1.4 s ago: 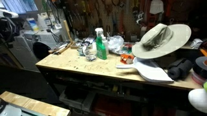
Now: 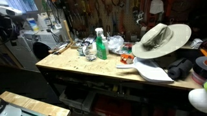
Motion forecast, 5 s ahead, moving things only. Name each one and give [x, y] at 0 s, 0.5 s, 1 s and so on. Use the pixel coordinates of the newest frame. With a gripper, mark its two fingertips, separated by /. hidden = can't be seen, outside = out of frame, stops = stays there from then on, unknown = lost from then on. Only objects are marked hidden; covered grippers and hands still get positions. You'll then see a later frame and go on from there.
gripper: [15, 46]/[7, 43] [37, 37]/[33, 32] [58, 32]/[58, 27] [70, 32]/[72, 28] [69, 32]/[72, 27] [78, 29]/[83, 24] [87, 30]/[94, 25] [92, 33]/[100, 28] [95, 35]/[104, 31] [97, 37]/[102, 35] [98, 37]/[102, 36]

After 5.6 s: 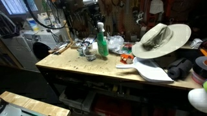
green spray bottle: [102, 42] [101, 33] [93, 29] [81, 33] [72, 37] [70, 38] [63, 38] [54, 36] [53, 37] [57, 39] [60, 42]
gripper: [99, 32]/[103, 31] [98, 23]/[101, 21] [90, 20]/[93, 18] [78, 24]/[80, 22] [68, 28]/[68, 26] [66, 28]/[66, 27] [62, 29]/[60, 28] [50, 26]/[47, 26] [48, 28]/[45, 28] [54, 31]/[51, 31] [57, 33]/[54, 33]

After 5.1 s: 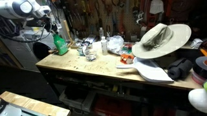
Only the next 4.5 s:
gripper: [58, 33]/[54, 33] [59, 34]/[55, 34] [59, 35]/[56, 35] [61, 34]/[58, 34] [62, 33]/[59, 33] [64, 31]/[61, 31] [65, 29]/[59, 28] [64, 30]/[56, 31] [58, 31]/[50, 31] [58, 33]/[50, 34]

